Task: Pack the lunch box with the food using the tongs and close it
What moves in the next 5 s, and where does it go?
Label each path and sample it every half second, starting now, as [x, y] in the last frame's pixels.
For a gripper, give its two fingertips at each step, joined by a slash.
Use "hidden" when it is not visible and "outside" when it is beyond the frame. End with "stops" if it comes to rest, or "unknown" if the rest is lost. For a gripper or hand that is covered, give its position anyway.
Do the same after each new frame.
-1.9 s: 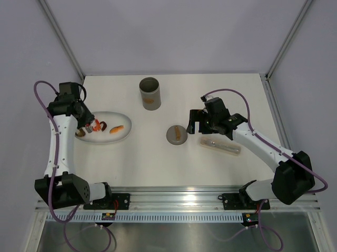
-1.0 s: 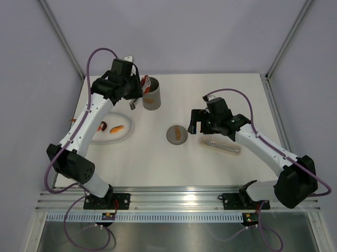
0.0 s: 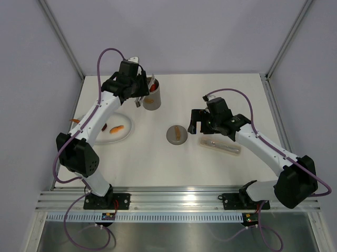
metal tongs: [145, 92] [140, 92] [103, 111] [96, 118] stops
robot's left gripper: [141, 93]/[149, 91] [141, 92]/[143, 91] [102, 106]/[104, 105] [89, 118]/[93, 115] [90, 122]/[96, 118] [91, 124]/[99, 120] [89, 123]/[97, 119] [88, 121]/[97, 118] stops

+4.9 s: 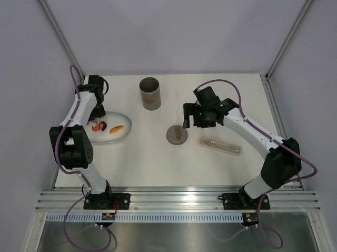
metal tongs: [96, 120] [96, 120] [96, 123] [97, 121] [105, 121] [109, 120] [112, 105] [124, 90] [132, 88] [137, 89] [140, 93]
orange-brown chicken piece: hidden hidden hidden [88, 121] [96, 121] [104, 119] [115, 98] [135, 81] hidden hidden hidden
robot's left gripper: [87, 122]/[96, 119] [87, 122]/[96, 120] [89, 122]/[95, 121] [93, 119]/[97, 118] [101, 119]/[106, 118] [108, 119]/[112, 118] [110, 105]/[115, 104] [123, 91]/[127, 90] [136, 85]/[140, 84] [138, 92]/[145, 89] [142, 91]/[145, 91]

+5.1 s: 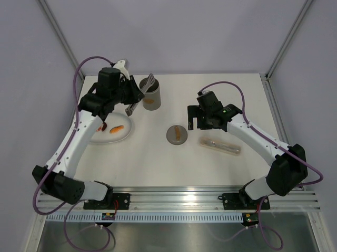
metal tongs: [141, 95] [139, 131] [143, 136] [145, 140] [143, 145] stops
round grey lid with brown strap: [177, 135] [177, 135] [177, 135] [177, 135] [177, 135] [177, 135] [177, 135] [177, 135] [175, 132] [164, 107] [152, 85]
robot's left gripper: [141, 96]/[143, 95] [140, 133]/[143, 132] [143, 137]/[146, 137] [134, 140]/[151, 139] [146, 127]/[163, 126] [169, 135]/[182, 134] [175, 135]/[186, 134] [175, 135]/[184, 134] [177, 133]/[178, 133] [168, 101]/[168, 101] [148, 77]/[148, 77]
robot's right gripper: [189, 127]/[207, 126] [193, 127]/[211, 125] [194, 126]/[213, 124] [195, 126]/[214, 125] [198, 131]/[216, 131] [211, 127]/[228, 132] stops

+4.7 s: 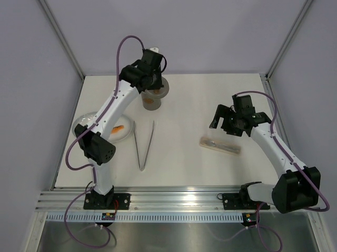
round grey lid with brown strap: [157, 88] [148, 83] [145, 81] [147, 80] [149, 81] [149, 83] [148, 84] [148, 85] [148, 85] [148, 85] [147, 88]
robot's left gripper: [158, 86]/[158, 86] [145, 79]/[145, 79] [146, 78]/[146, 78] [148, 78]/[148, 78] [150, 79]/[150, 79] [149, 81]/[149, 81] [149, 81]/[149, 81] [148, 84]/[149, 84] stops
robot's right gripper: [210, 126]/[227, 132] [211, 129]/[227, 135] [211, 132]/[227, 138] stops

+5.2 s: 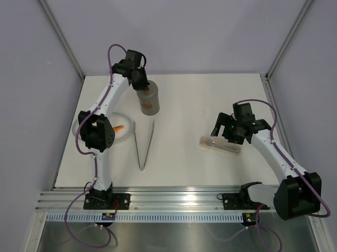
robot's left gripper: [148, 89]/[148, 89] [147, 88]/[147, 87] [148, 88]/[149, 88] [148, 88]/[148, 88] [144, 88]/[152, 86] [143, 86]/[152, 84] [142, 85]/[151, 84] [142, 87]/[152, 86] [140, 80]/[149, 78] [142, 88]/[151, 87] [142, 78]/[152, 76]

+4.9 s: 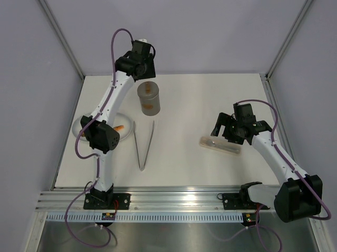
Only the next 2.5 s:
robot's left gripper: [142, 77]/[151, 75] [146, 85]/[154, 85] [140, 74]/[150, 73] [145, 97]/[152, 96] [138, 83]/[148, 81] [130, 115]/[147, 113]
robot's right gripper: [212, 134]/[228, 140] [212, 135]/[228, 140] [212, 135]/[228, 140] [212, 135]/[228, 141] [212, 134]/[229, 140] [222, 127]/[240, 134]

